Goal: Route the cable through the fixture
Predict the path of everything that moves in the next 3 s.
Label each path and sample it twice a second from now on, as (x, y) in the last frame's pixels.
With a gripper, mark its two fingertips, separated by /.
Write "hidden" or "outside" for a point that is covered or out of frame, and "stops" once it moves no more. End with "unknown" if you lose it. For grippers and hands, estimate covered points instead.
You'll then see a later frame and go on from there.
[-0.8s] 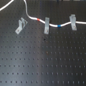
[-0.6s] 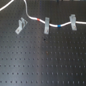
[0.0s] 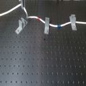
white cable with colored bands: (39, 19) (38, 18) (38, 17) (37, 16) (37, 16) (37, 16) (37, 17)
robot gripper: (23, 9)/(24, 8) (22, 11)/(24, 10) (21, 15)/(23, 15) (21, 17)/(22, 16) (20, 16)/(22, 17) (21, 16)/(22, 17) (20, 16)/(21, 17)

